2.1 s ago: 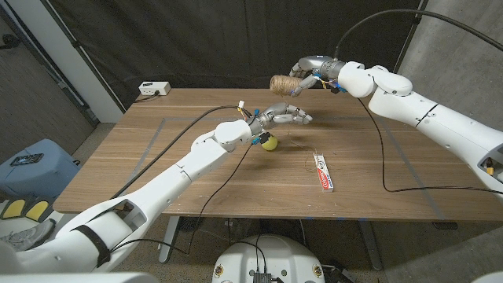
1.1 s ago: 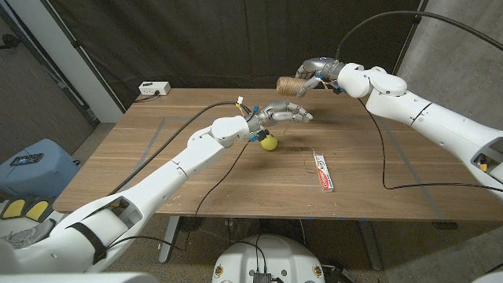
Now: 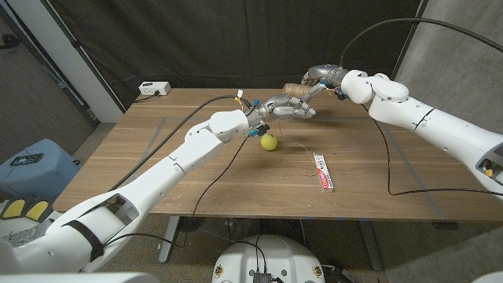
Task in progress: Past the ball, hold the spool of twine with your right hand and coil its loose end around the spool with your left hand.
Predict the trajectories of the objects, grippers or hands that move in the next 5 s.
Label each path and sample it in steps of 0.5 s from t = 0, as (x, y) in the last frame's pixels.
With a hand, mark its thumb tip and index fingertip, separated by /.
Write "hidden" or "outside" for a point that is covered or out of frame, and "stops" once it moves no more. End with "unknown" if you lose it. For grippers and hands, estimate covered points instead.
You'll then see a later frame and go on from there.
spool of brown twine: (298, 92) (299, 95) (299, 97) (300, 100) (301, 103) (301, 107) (301, 111) (300, 113) (299, 115) (299, 117) (298, 120)
left robot hand: (307, 113)/(316, 112) (306, 110)/(316, 110) (306, 107)/(316, 107) (306, 105)/(316, 104) (307, 102)/(317, 102) (307, 100)/(317, 100) (307, 98)/(319, 98) (307, 96)/(319, 97) (306, 94)/(318, 94) (305, 91)/(317, 91) (304, 89)/(316, 89)
right robot hand: (303, 101)/(302, 84) (305, 102)/(303, 86) (306, 103)/(305, 88) (307, 105)/(307, 90) (308, 108)/(307, 94) (307, 112)/(307, 97) (306, 119)/(307, 101) (306, 122)/(307, 103) (305, 124)/(307, 105) (305, 127)/(306, 107) (304, 130)/(304, 111)

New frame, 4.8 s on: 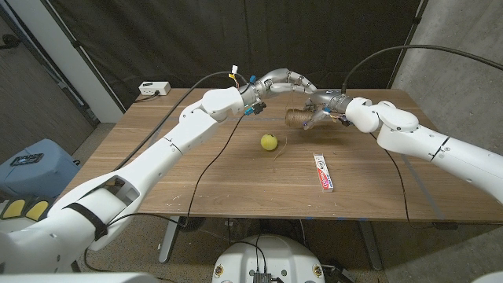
spool of brown twine: (299, 119) (297, 122) (295, 125) (294, 128) (295, 128) (296, 129) (296, 129) (296, 129) (300, 129) stops
right robot hand: (304, 129)/(305, 109) (303, 132)/(302, 112) (301, 135)/(300, 115) (300, 138)/(298, 118) (301, 138)/(299, 118) (302, 139)/(299, 118) (302, 139)/(299, 119) (303, 140)/(300, 119) (306, 140)/(304, 119) stops

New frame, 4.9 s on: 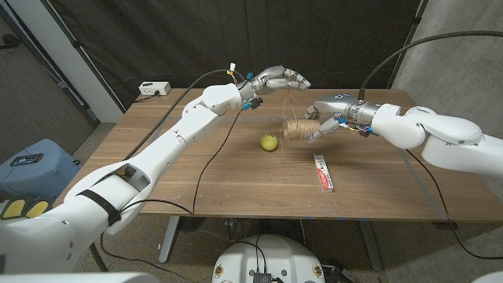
spool of brown twine: (302, 130) (301, 128) (300, 126) (299, 124) (300, 121) (301, 117) (302, 111) (303, 107) (303, 103) (303, 97) (303, 91)
left robot hand: (299, 85)/(310, 85) (299, 86)/(310, 85) (299, 86)/(310, 86) (299, 87)/(310, 86) (298, 88)/(308, 87) (296, 89)/(307, 88) (295, 91)/(306, 91) (294, 92)/(305, 93) (293, 94)/(304, 94) stops
right robot hand: (310, 141)/(307, 118) (309, 140)/(305, 116) (308, 138)/(304, 114) (307, 136)/(303, 112) (308, 133)/(304, 108) (309, 130)/(305, 105) (310, 125)/(306, 100) (310, 121)/(307, 96) (310, 116)/(306, 92) (310, 110)/(306, 86) (311, 105)/(306, 80)

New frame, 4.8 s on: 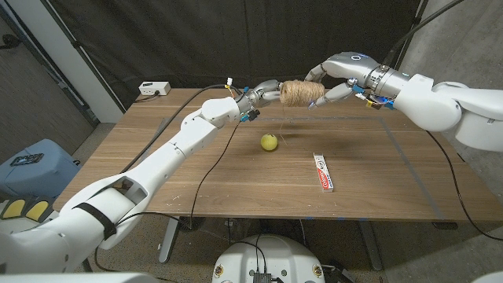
spool of brown twine: (303, 94) (304, 88) (305, 83) (307, 78) (309, 72) (310, 68) (309, 64) (305, 61) (296, 59) (289, 57) (286, 54)
left robot hand: (291, 96)/(303, 97) (291, 98)/(302, 98) (292, 99)/(302, 98) (292, 101)/(302, 99) (291, 101)/(301, 100) (290, 102)/(299, 101) (288, 103)/(297, 102) (284, 106)/(293, 104) (277, 109)/(286, 107) (271, 111)/(280, 108) (269, 110)/(278, 108)
right robot hand: (310, 107)/(306, 83) (311, 102)/(307, 77) (312, 97)/(309, 72) (313, 92)/(311, 66) (315, 86)/(314, 61) (316, 83)/(314, 57) (315, 79)/(313, 53) (310, 76)/(309, 50) (302, 73)/(301, 48) (293, 71)/(294, 45) (291, 68)/(291, 43)

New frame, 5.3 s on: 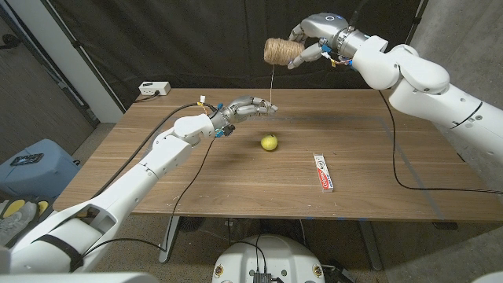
spool of brown twine: (284, 53) (285, 51) (286, 50) (288, 47) (288, 46) (287, 48) (288, 52) (288, 59) (288, 64) (288, 68) (287, 72)
left robot hand: (268, 110)/(277, 108) (269, 110)/(279, 109) (270, 111)/(280, 109) (271, 111)/(281, 110) (272, 114)/(282, 112) (275, 117)/(285, 115) (280, 120)/(289, 118) (282, 121)/(292, 119) (283, 120)/(293, 119) (282, 118)/(293, 116) (282, 115)/(292, 113)
right robot hand: (289, 67)/(289, 42) (290, 65)/(291, 40) (291, 64)/(292, 39) (292, 61)/(294, 36) (292, 60)/(294, 35) (291, 62)/(293, 37) (291, 66)/(294, 42) (292, 72)/(295, 49) (292, 76)/(295, 54) (291, 80)/(294, 58) (290, 83)/(293, 63)

